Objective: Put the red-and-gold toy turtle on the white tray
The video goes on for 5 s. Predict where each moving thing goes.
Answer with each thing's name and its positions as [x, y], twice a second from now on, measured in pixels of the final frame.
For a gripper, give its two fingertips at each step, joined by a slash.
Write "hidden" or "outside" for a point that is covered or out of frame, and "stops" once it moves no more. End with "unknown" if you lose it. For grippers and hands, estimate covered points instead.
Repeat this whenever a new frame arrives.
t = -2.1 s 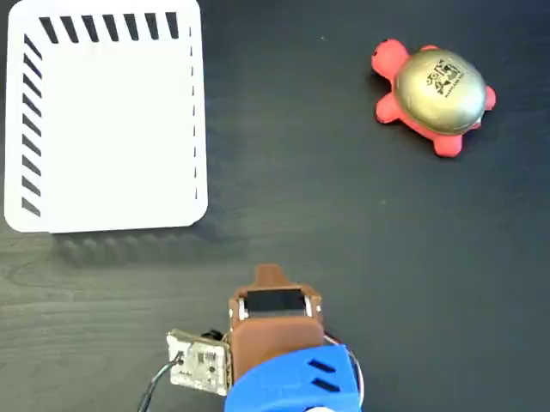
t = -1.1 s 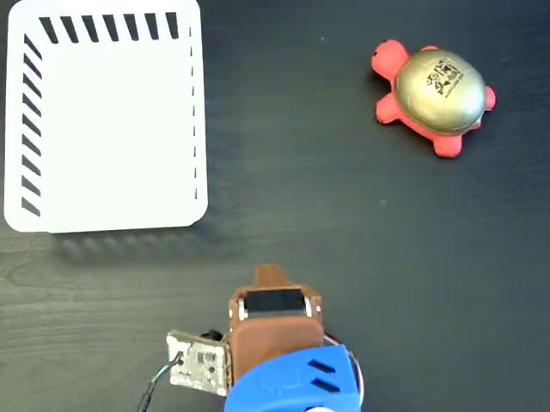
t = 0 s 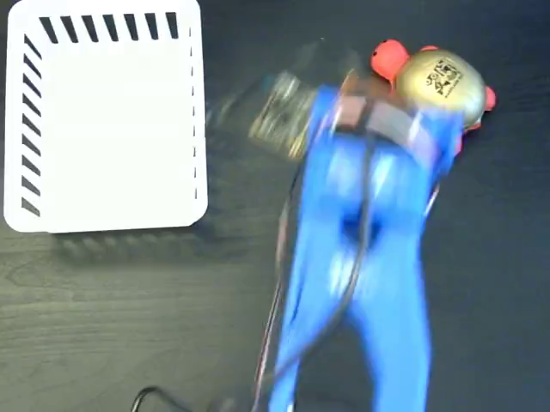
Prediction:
brown robot gripper: [385, 110]/[381, 125] [449, 37]/[431, 93] [456, 31]/[433, 113] [457, 32]/[432, 125] [455, 36]/[431, 130] [453, 40]/[431, 134] [453, 43]/[429, 135] [450, 53]/[427, 135] [447, 67]/[427, 134] [446, 70]/[428, 134] [446, 65]/[428, 129]

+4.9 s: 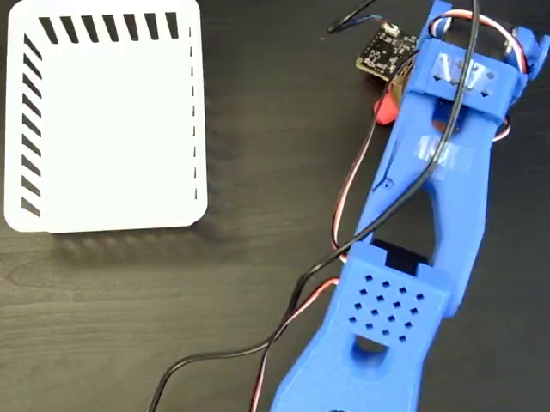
red-and-gold toy turtle: [431, 96] [432, 60] [284, 26] [128, 56] [82, 92] [88, 101] hidden hidden [123, 91] stops
brown robot gripper: [446, 70]/[428, 134] [447, 30]/[429, 97] [291, 7]/[289, 65] [127, 32]/[145, 95] [80, 61]/[103, 129] [85, 73]/[108, 137] [85, 72]/[109, 137] [89, 56]/[111, 139] [98, 21]/[118, 131] [88, 32]/[110, 107] [135, 0]/[143, 4]

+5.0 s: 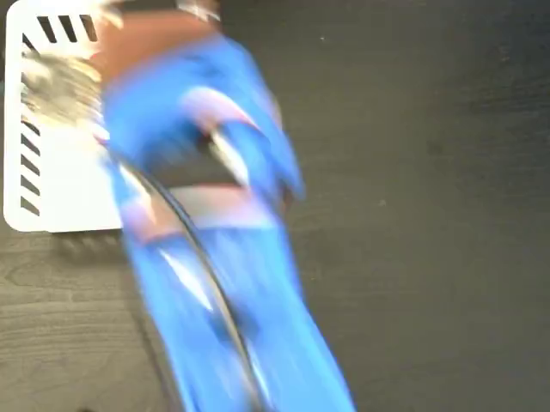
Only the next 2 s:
brown robot gripper: [135, 0]/[143, 4] [224, 102]/[227, 118] [250, 237]/[252, 250] [251, 273]/[253, 285] [255, 275]/[257, 287]

